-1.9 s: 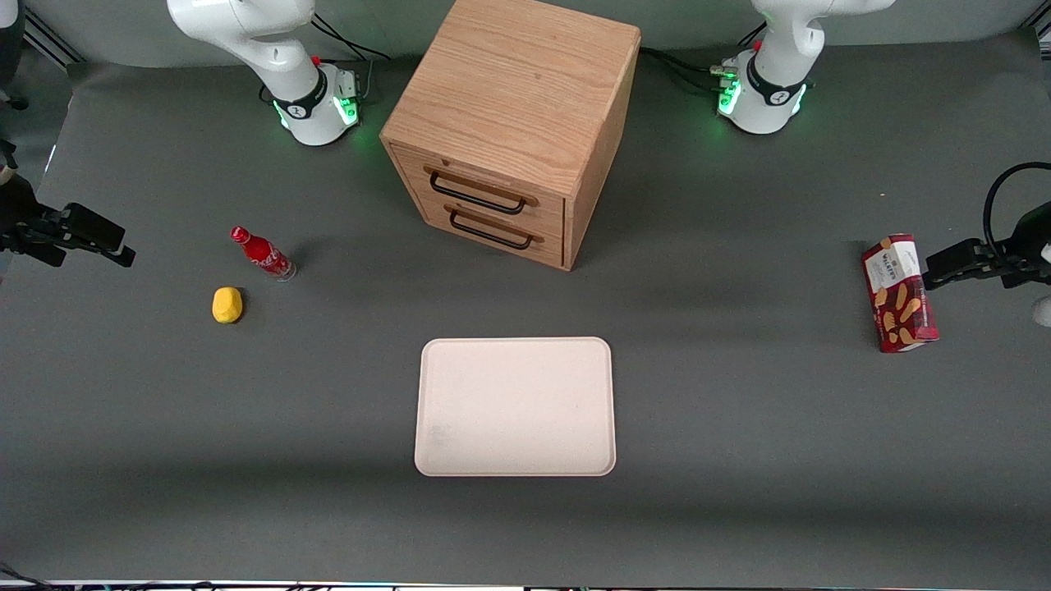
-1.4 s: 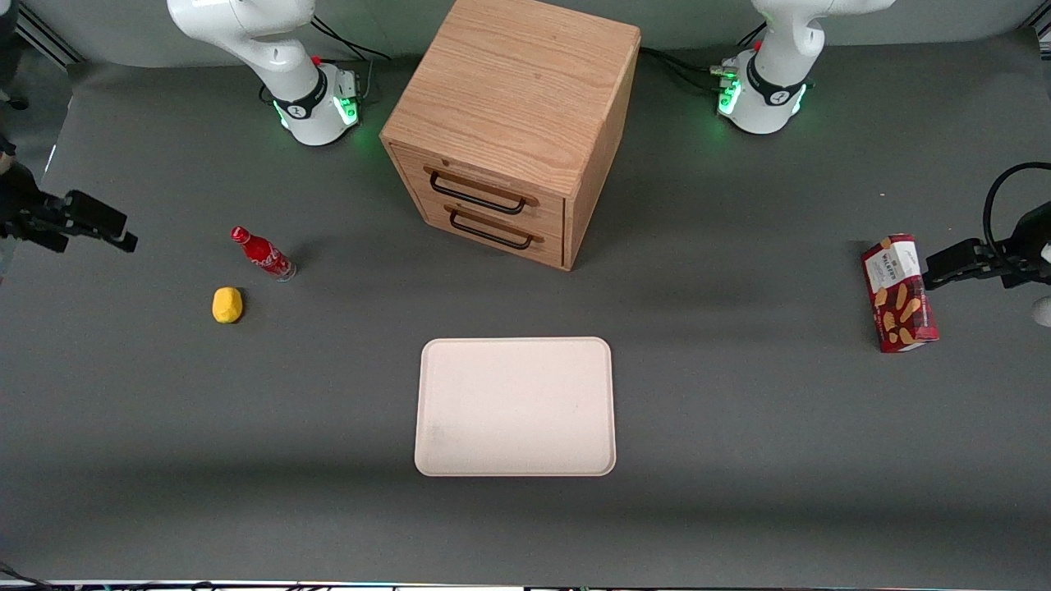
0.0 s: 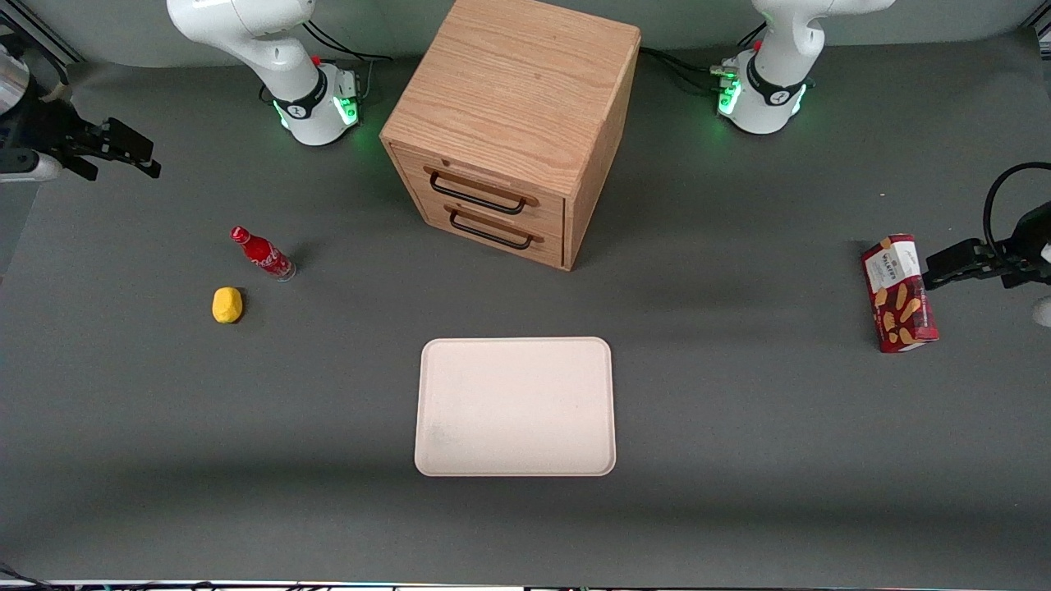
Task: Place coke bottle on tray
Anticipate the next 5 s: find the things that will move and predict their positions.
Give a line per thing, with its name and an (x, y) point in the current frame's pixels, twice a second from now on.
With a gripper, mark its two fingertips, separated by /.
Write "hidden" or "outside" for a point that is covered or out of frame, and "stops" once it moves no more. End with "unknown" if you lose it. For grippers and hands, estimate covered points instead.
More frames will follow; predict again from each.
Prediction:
red coke bottle: (264, 254) (264, 254) (264, 254) (264, 254) (264, 254) (264, 254) (264, 253) (260, 252) (217, 247) (157, 228) (137, 231)
gripper: (99, 176)/(156, 173) (148, 211)/(201, 208) (194, 234)/(241, 231) (216, 246)/(259, 243) (216, 250)/(258, 247) (220, 241)/(261, 237) (232, 241)/(256, 238) (236, 237)/(250, 236) (190, 234)/(206, 232) (110, 207)/(130, 205) (67, 187)/(90, 185)

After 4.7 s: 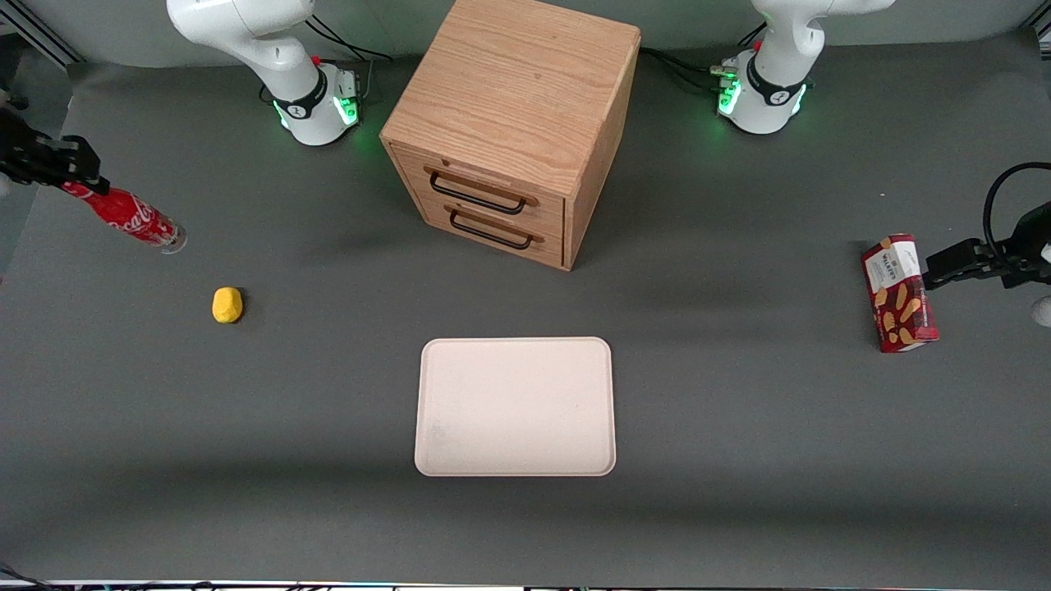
red coke bottle: (130, 215) (144, 246) (268, 318) (382, 363) (428, 395) (435, 405) (437, 415) stops
gripper: (83, 190)/(105, 189) (89, 217)/(112, 214) (233, 306)/(255, 304) (357, 347)/(377, 350) (402, 375)/(421, 378) (414, 389)/(432, 392) (418, 401)/(435, 404) (413, 401)/(440, 406) (367, 365)/(421, 377) (271, 268)/(336, 284) (132, 232)/(205, 236)

